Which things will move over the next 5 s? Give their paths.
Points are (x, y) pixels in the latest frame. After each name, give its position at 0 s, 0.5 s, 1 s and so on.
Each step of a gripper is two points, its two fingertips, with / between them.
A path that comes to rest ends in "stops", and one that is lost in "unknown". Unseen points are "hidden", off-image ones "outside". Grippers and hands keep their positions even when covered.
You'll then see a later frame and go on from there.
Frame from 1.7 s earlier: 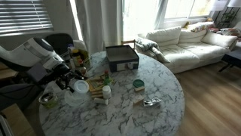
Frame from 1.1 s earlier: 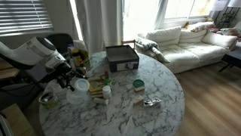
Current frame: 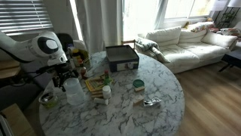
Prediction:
gripper: (66, 91)/(77, 84) (59, 93)/(72, 87) (54, 91)/(67, 86) (56, 82)/(67, 75) (55, 81)/(65, 73) (47, 82)/(57, 75) (49, 85)/(57, 81) (52, 84)/(57, 81) (53, 85)/(56, 83) (52, 87)/(59, 82) (54, 87)/(57, 85)

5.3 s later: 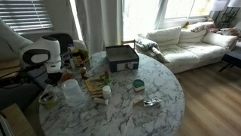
small clear plastic cup: (55, 89) (57, 83) (61, 75) (64, 71) (66, 71) (66, 75) (67, 78) (67, 81) stops
gripper: (55, 87)/(56, 86) (58, 82)/(59, 81) (64, 70)/(64, 70) (65, 69)/(65, 69) (67, 67)/(67, 67) (64, 71)/(64, 70) (65, 77)/(65, 76) (68, 78)/(68, 77) (68, 79)/(70, 74) (72, 70)/(76, 59) (75, 65)/(73, 55)

